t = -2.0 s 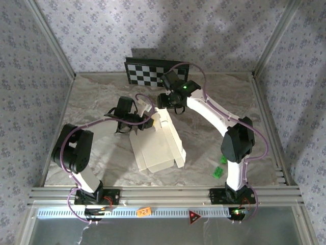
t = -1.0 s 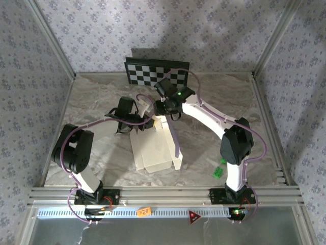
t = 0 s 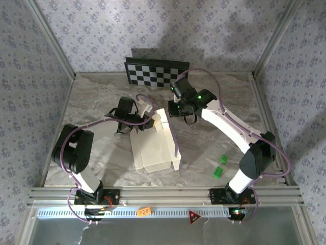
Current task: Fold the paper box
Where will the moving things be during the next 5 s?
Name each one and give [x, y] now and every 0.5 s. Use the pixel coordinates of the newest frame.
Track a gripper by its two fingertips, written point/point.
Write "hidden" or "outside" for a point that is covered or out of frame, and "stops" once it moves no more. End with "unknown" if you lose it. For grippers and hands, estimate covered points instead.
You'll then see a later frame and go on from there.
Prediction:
purple and cream paper box: [156, 141] [155, 141] [155, 141] [160, 142] [164, 142] [164, 142] [162, 141] stops
robot's left gripper: [155, 123]/[155, 123] [155, 123]/[155, 123] [155, 123]/[155, 123] [154, 125]/[155, 125] [153, 137]/[154, 138] [145, 126]/[150, 129] [143, 116]/[148, 120] [152, 118]/[156, 123] [154, 119]/[155, 121] stops
robot's right gripper: [171, 111]/[173, 111] [167, 117]/[169, 117] [165, 120]/[170, 119] [164, 119]/[168, 119] [164, 115]/[168, 115] [165, 115]/[168, 115] [164, 114]/[167, 114] [164, 114]/[167, 114] stops

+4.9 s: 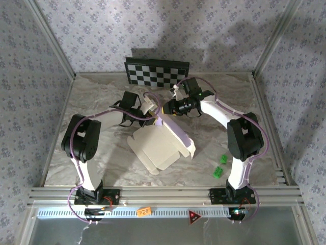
robot's left gripper: [155, 119]/[156, 120] [154, 120]/[155, 121] [156, 118]/[159, 120] [157, 117]/[158, 118] [152, 121]/[156, 124] [151, 116]/[156, 119] [152, 116]/[152, 117] [131, 121]/[136, 122] [119, 118]/[131, 119] [128, 117]/[138, 115] [132, 120]/[141, 118]
robot's right gripper: [162, 113]/[166, 114] [162, 115]/[166, 116] [161, 117]/[164, 118] [161, 115]/[164, 116] [160, 117]/[163, 117] [160, 117]/[163, 117] [161, 115]/[166, 116] [179, 112]/[186, 112] [179, 115]/[188, 117] [171, 115]/[181, 117] [167, 118]/[175, 122]

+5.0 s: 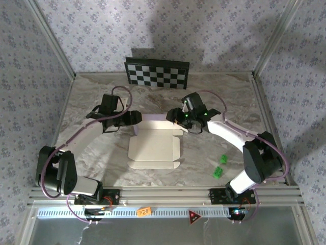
purple and cream paper box: [156, 140] [156, 140] [156, 138] [159, 138] [163, 146] [167, 152] [172, 154] [175, 154] [178, 153] [179, 152] [175, 144]
robot's left gripper: [132, 120]/[141, 118] [133, 120]/[141, 118] [132, 119]/[140, 118] [127, 114]/[137, 113] [136, 123]/[145, 122] [137, 128]/[146, 128] [133, 130]/[143, 130] [127, 136]/[137, 136] [129, 142]/[138, 141] [131, 143]/[139, 143] [139, 144]/[146, 145]
robot's right gripper: [167, 118]/[175, 122] [165, 115]/[169, 119] [164, 112]/[165, 113] [163, 112]/[163, 113] [157, 117]/[157, 118] [159, 124]/[161, 125] [166, 123]/[168, 124] [170, 119]/[171, 120] [171, 118]/[172, 119] [172, 116]/[173, 117] [173, 115]/[174, 116]

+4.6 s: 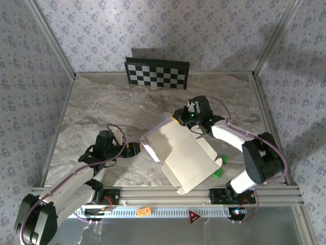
purple and cream paper box: [179, 152] [174, 142] [170, 133] [168, 131] [167, 134] [166, 135] [166, 136] [167, 136] [167, 136] [164, 136] [159, 137]
robot's left gripper: [132, 146]/[140, 146] [139, 144]/[146, 144] [130, 117]/[140, 118] [130, 114]/[141, 114] [135, 117]/[146, 116] [140, 118]/[148, 116] [142, 119]/[147, 118] [142, 118]/[147, 117] [143, 118]/[147, 117] [143, 117]/[149, 116] [147, 113]/[152, 112]
robot's right gripper: [172, 116]/[173, 117] [173, 115]/[173, 116] [171, 105]/[171, 106] [174, 110]/[174, 110] [175, 111]/[175, 112] [175, 112]/[175, 113] [175, 112]/[175, 113] [180, 115]/[182, 121] [177, 99]/[184, 102] [168, 113]/[176, 112] [165, 122]/[172, 122]

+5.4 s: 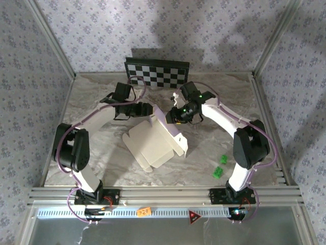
purple and cream paper box: [155, 137] [155, 137] [155, 137] [155, 137] [155, 137] [154, 136] [154, 136] [155, 135] [155, 135] [156, 142] [158, 148]
robot's left gripper: [146, 113]/[153, 112] [136, 109]/[145, 110] [142, 116]/[148, 119] [150, 117]/[154, 121] [152, 119]/[153, 120] [147, 118]/[151, 122] [140, 111]/[145, 115] [147, 111]/[150, 114] [154, 113]/[155, 115] [154, 118]/[155, 120] [154, 132]/[156, 136]
robot's right gripper: [167, 123]/[172, 123] [167, 122]/[171, 122] [167, 121]/[171, 122] [167, 121]/[171, 122] [167, 121]/[171, 121] [167, 120]/[171, 121] [168, 120]/[171, 121] [169, 119]/[172, 120] [171, 119]/[173, 120] [171, 125]/[173, 126] [174, 140]/[176, 140]

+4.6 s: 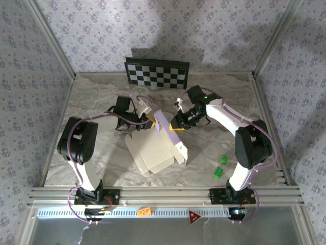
purple and cream paper box: [156, 143] [158, 149] [160, 154] [164, 155] [163, 153] [162, 150] [162, 149] [165, 149] [165, 143] [159, 142] [159, 142]
robot's left gripper: [154, 121]/[155, 123] [154, 132]/[156, 136] [156, 131]/[158, 134] [157, 132]/[158, 133] [156, 129]/[160, 133] [163, 126]/[163, 126] [162, 124]/[165, 127] [163, 121]/[165, 123] [152, 118]/[153, 118] [131, 123]/[139, 124] [115, 114]/[127, 114]
robot's right gripper: [171, 129]/[173, 129] [174, 140]/[176, 140] [174, 139]/[177, 139] [174, 135]/[180, 135] [173, 134]/[178, 134] [173, 134]/[177, 134] [173, 133]/[177, 134] [173, 133]/[177, 134] [182, 123]/[190, 123] [191, 125]/[200, 127] [187, 131]/[195, 134]

